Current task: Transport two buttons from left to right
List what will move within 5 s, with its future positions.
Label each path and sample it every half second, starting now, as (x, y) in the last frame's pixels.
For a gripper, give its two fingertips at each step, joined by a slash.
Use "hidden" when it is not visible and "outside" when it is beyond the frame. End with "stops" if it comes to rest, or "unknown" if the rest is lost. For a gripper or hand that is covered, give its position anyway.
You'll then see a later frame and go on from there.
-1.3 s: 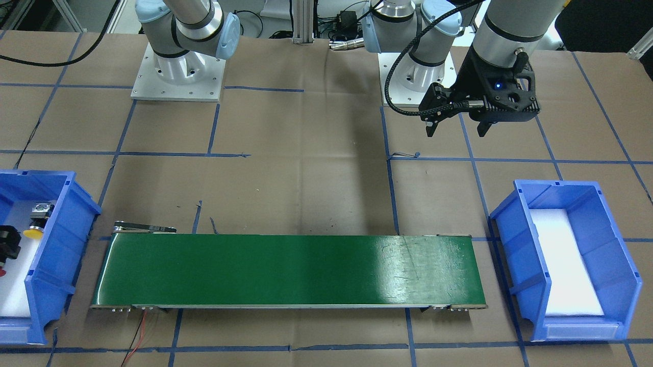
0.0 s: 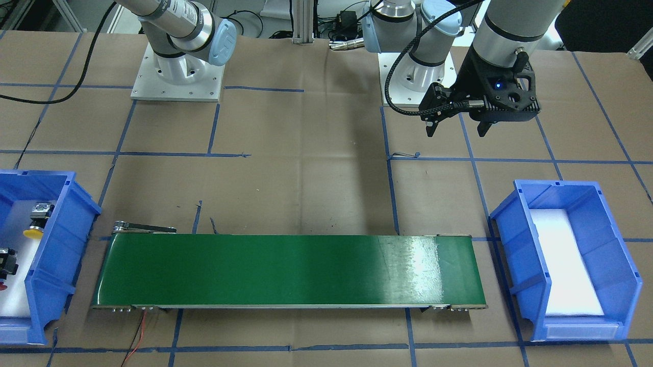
red push button: (5, 268) (10, 268) (16, 268) stops
robot's right gripper: (15, 270)/outside (21, 269)/(1, 269) (32, 268)/(13, 267) (36, 268)/(1, 268) (8, 262)/outside (4, 243)/outside (132, 179)/(70, 173) (188, 142)/(134, 139) (187, 136)/(134, 133) (189, 135)/(137, 133) (202, 133)/(151, 133)

